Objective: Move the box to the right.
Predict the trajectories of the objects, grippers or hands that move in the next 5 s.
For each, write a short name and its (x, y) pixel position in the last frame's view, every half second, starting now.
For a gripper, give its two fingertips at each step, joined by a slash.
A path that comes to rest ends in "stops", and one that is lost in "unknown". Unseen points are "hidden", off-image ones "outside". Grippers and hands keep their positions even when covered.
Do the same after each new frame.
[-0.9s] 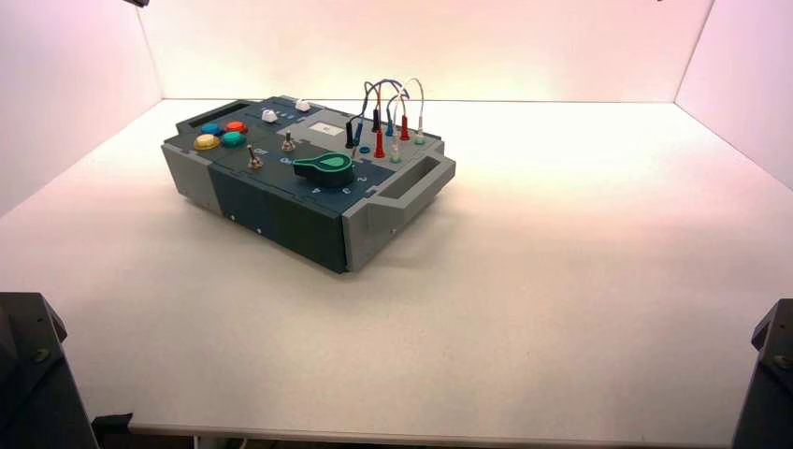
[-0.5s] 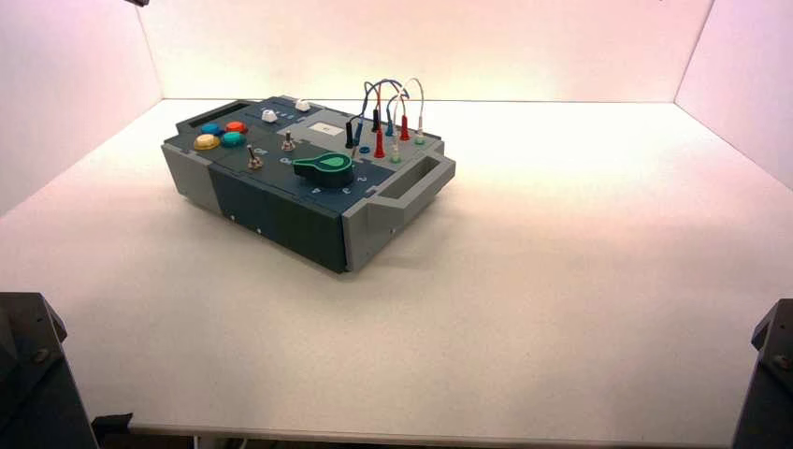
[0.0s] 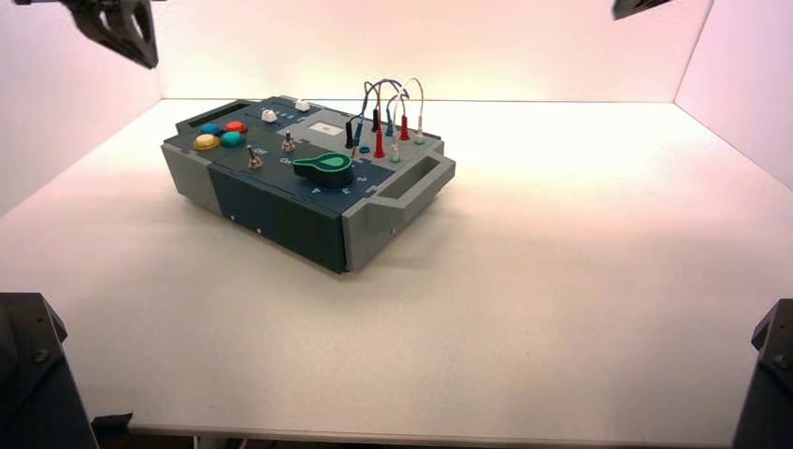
grey and blue control box with buttons and wires: (309, 177) (309, 177) (309, 177) (309, 177) (309, 177) (309, 177) (309, 177) (315, 178) (339, 181) (374, 185) (409, 190)
robot's left gripper: (139, 58)/(139, 58) (168, 70)/(168, 70) (145, 115)/(145, 115) (157, 128)/(157, 128) (164, 124)/(164, 124) (164, 123)/(164, 123) (168, 133)/(168, 133) (174, 136)/(174, 136) (194, 138)/(194, 138) (235, 141)/(235, 141) (265, 155)/(265, 155)
robot's right gripper: outside (582, 26)/(582, 26) (579, 27)/(579, 27) (578, 26)/(578, 26) (578, 24)/(578, 24) (578, 23)/(578, 23) (577, 21)/(577, 21) (576, 18)/(576, 18) (579, 7)/(579, 7) outside outside

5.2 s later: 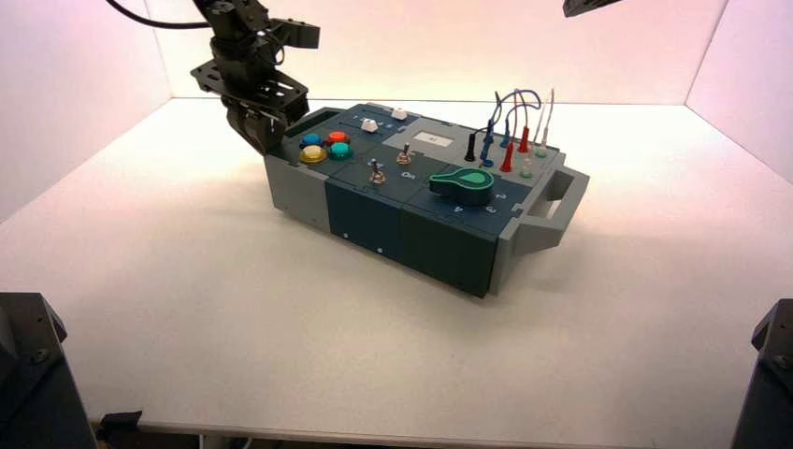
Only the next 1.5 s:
grey and blue control box with buttons and wires: (423, 192) (460, 198) (504, 205) (529, 210)
robot's left gripper: (274, 157)/(274, 157) (303, 158)/(303, 158) (343, 159)/(343, 159) (370, 161)/(370, 161)

